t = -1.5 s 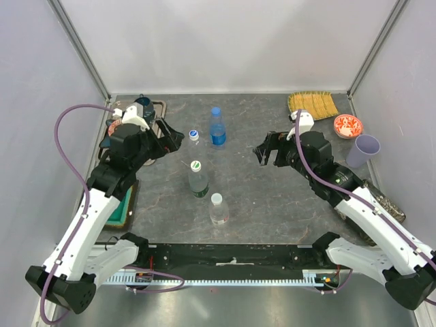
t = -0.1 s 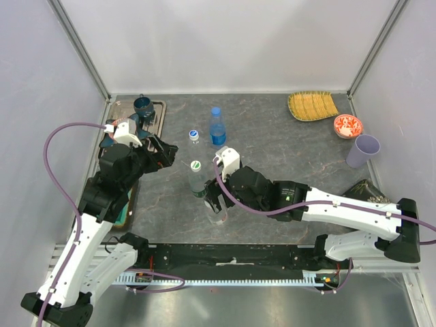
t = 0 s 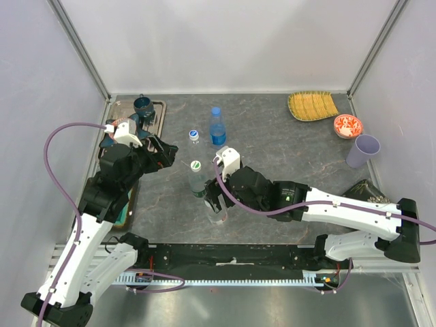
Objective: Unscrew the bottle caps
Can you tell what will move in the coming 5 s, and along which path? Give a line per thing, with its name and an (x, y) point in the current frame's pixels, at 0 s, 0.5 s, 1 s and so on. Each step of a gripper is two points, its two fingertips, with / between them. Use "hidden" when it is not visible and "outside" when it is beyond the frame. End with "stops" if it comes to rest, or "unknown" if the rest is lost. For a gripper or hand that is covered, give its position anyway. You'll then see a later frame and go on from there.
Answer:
clear bottle with red and white label: (219, 210) (219, 210) (219, 210) (219, 210) (219, 210) (219, 210) (219, 207) (226, 171) (217, 179) (211, 179) (207, 174)
white bottle cap: (217, 198) (217, 198) (217, 198) (217, 198) (217, 198) hidden hidden (253, 149) (244, 152) (237, 148) (232, 143)
robot's left gripper: (155, 152)/(176, 147) (155, 154)/(176, 148) (156, 155)/(176, 150) (156, 155)/(176, 150) (156, 156)/(176, 150) (156, 157)/(177, 151) (156, 159)/(176, 153) (177, 129)/(193, 133) (221, 137)/(218, 157) (226, 152)/(221, 175) (229, 160)/(226, 182)
robot's right gripper: (207, 195)/(224, 181) (210, 193)/(228, 180) (214, 194)/(232, 181) (214, 194)/(233, 181) (214, 191)/(234, 177) (207, 203)/(224, 188) (215, 196)/(221, 190) (239, 153)/(247, 149) (234, 153)/(240, 148) (226, 152)/(232, 146) (222, 146)/(228, 141)

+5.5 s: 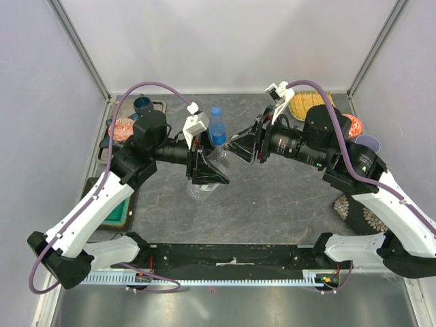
clear bottle with red and white label: (210, 173) (218, 158) (225, 154) (227, 154) (227, 157) (226, 157) (225, 158) (229, 177) (226, 192) (224, 196) (228, 172)
white bottle cap: (235, 140) (241, 128) (248, 123) (250, 124) (251, 126) (250, 126) (249, 127) (246, 144) (250, 166) (254, 176) (255, 146)
robot's left gripper: (231, 167)/(229, 180) (233, 151)/(240, 163) (233, 145)/(245, 156) (235, 145)/(247, 156) (234, 148)/(246, 159) (234, 147)/(245, 159) (234, 148)/(245, 160) (241, 163)/(248, 178) (246, 198)/(238, 214) (244, 199)/(235, 214) (245, 165)/(249, 180)
robot's right gripper: (224, 143)/(230, 138) (244, 131)/(264, 121) (250, 120)/(268, 118) (246, 122)/(260, 121) (246, 122)/(261, 121) (244, 124)/(256, 123) (244, 125)/(252, 125) (236, 138)/(242, 134) (240, 175)/(240, 165) (248, 183)/(248, 172) (255, 144)/(269, 126)

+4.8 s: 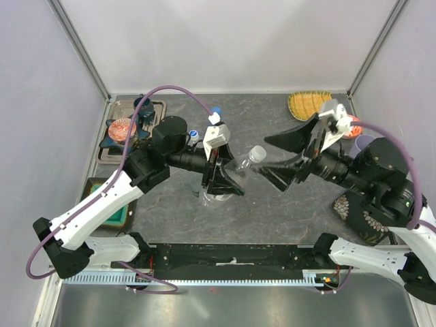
clear bottle with red and white label: (229, 178) (226, 158) (225, 157) (224, 156) (224, 160) (227, 170) (224, 184) (222, 192) (224, 178) (211, 164) (199, 162)
white bottle cap: (258, 154) (249, 129) (249, 127) (250, 126) (250, 130) (250, 144) (252, 164) (253, 179) (277, 149) hidden hidden
robot's left gripper: (246, 177)/(244, 193) (239, 148)/(249, 162) (232, 142)/(245, 155) (232, 144)/(244, 157) (230, 145)/(243, 158) (242, 165)/(245, 183) (246, 194)/(235, 209) (245, 196)/(231, 209) (246, 178)/(239, 192) (223, 154)/(228, 168) (208, 150)/(217, 162)
robot's right gripper: (252, 163)/(263, 138) (246, 123)/(267, 120) (247, 122)/(265, 122) (247, 122)/(258, 122) (248, 125)/(255, 124) (245, 144)/(249, 138) (251, 175)/(251, 164) (253, 183)/(252, 172) (277, 155)/(279, 145) (266, 165)/(273, 165) (254, 190)/(260, 189)

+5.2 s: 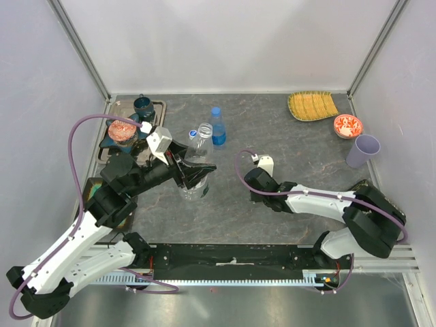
clear bottle with red and white label: (198, 163) (198, 164) (202, 163) (216, 166) (227, 174) (230, 174) (263, 130) (276, 122) (286, 118) stops
robot's left gripper: (207, 152)/(216, 164) (208, 154)/(216, 166) (210, 154)/(219, 166) (230, 156)/(237, 168) (244, 163)/(250, 176) (245, 161)/(253, 179) (202, 129)/(224, 146) (178, 145)/(200, 160) (182, 152)/(204, 166) (185, 153)/(206, 167) (186, 155)/(208, 168)
robot's right gripper: (253, 192)/(259, 191) (251, 186)/(258, 185) (251, 168)/(270, 169) (256, 128)/(275, 124) (240, 144)/(256, 138) (248, 143)/(253, 141) (281, 102)/(290, 103) (303, 92)/(310, 95) (299, 96)/(306, 99) (298, 99)/(305, 101) (293, 103)/(304, 106)

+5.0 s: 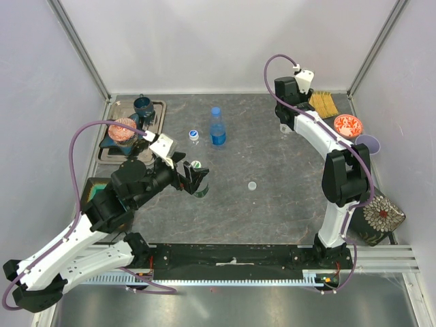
clear bottle with green label: (198, 181) (198, 181) (198, 181) (198, 181) (198, 181) (198, 181) (201, 180) (209, 177) (234, 175) (231, 183) (224, 178)
robot's left gripper: (186, 154)/(208, 168) (188, 155)/(209, 169) (188, 155)/(209, 169) (187, 154)/(208, 168) (145, 149)/(171, 152) (137, 157)/(163, 157) (136, 158)/(162, 158) (145, 156)/(170, 158) (201, 146)/(219, 164) (232, 156)/(232, 176) (238, 165)/(236, 186)
robot's right gripper: (293, 102)/(304, 106) (291, 101)/(305, 105) (289, 99)/(304, 104) (282, 87)/(303, 94) (223, 132)/(244, 127) (191, 173)/(210, 159) (190, 170)/(206, 160) (209, 158)/(217, 154) (243, 151)/(251, 149) (244, 157)/(250, 154) (233, 152)/(239, 149)

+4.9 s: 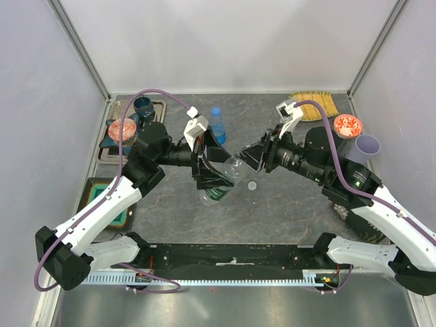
clear bottle with green label: (225, 178) (221, 175) (220, 171) (224, 167) (225, 165) (225, 164) (223, 168) (220, 183) (219, 185) (220, 169) (221, 161)
robot's left gripper: (236, 162)/(234, 183) (238, 168)/(237, 188) (237, 169)/(238, 184) (240, 162)/(248, 178) (233, 152)/(244, 167) (234, 153)/(245, 168) (233, 154)/(244, 169) (238, 178)/(241, 196) (238, 189)/(232, 206) (237, 161)/(243, 177) (227, 150)/(239, 163)
robot's right gripper: (237, 152)/(243, 149) (229, 148)/(234, 145) (227, 149)/(237, 143) (238, 132)/(256, 130) (243, 131)/(259, 131) (244, 132)/(254, 131) (243, 134)/(249, 133) (239, 154)/(243, 149) (248, 163)/(249, 160) (251, 138)/(268, 128) (242, 128)/(259, 127)

